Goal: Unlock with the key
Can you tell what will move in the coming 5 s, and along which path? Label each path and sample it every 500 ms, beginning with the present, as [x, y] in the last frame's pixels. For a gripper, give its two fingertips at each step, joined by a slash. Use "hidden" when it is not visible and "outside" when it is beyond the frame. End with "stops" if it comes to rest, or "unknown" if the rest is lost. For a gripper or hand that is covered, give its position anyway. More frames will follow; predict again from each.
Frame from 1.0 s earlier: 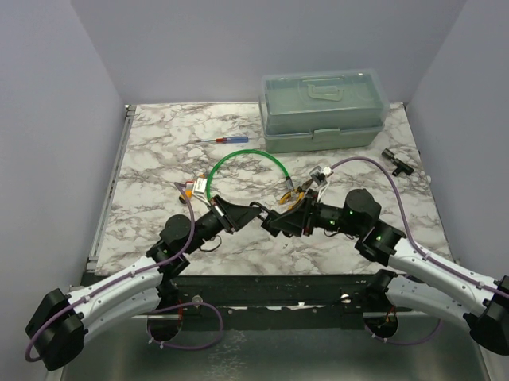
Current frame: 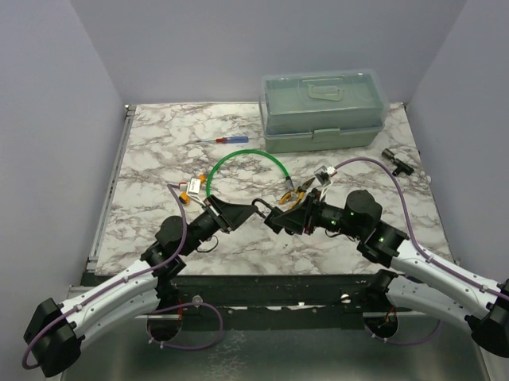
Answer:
black padlock with key: [270, 217] [274, 216] [269, 216] [269, 218] [274, 228] [284, 240] [292, 237] [290, 235] [282, 231] stops
robot's left gripper: [254, 206]/[257, 206] [252, 214]/[253, 214] [261, 214]/[261, 214] [267, 209]/[267, 209] [263, 214]/[264, 214] [262, 221]/[263, 221] [240, 203]/[257, 202] [185, 191]/[214, 190] [180, 193]/[210, 192] stops
robot's right gripper: [275, 218]/[277, 215] [276, 217]/[280, 215] [272, 218]/[275, 217] [266, 221]/[268, 220] [274, 235]/[277, 235] [283, 239]/[287, 240] [299, 236]/[304, 238] [286, 236]/[291, 238] [276, 229]/[281, 233] [281, 225]/[293, 233] [290, 219]/[300, 221]

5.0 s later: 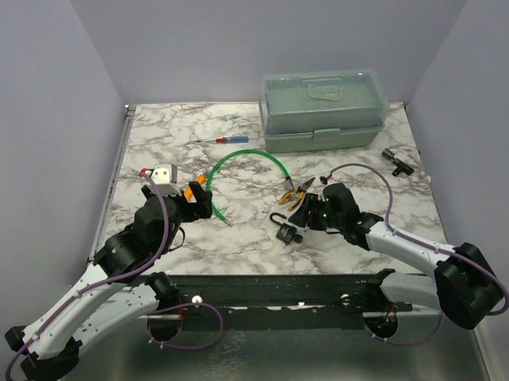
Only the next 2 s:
black padlock with key: [285, 230] [280, 231] [266, 231] stops
robot's right gripper: [290, 219]/[300, 221] [286, 228]/[294, 229] [269, 230]/[277, 231] [277, 201]/[296, 197] [329, 182]/[352, 184]

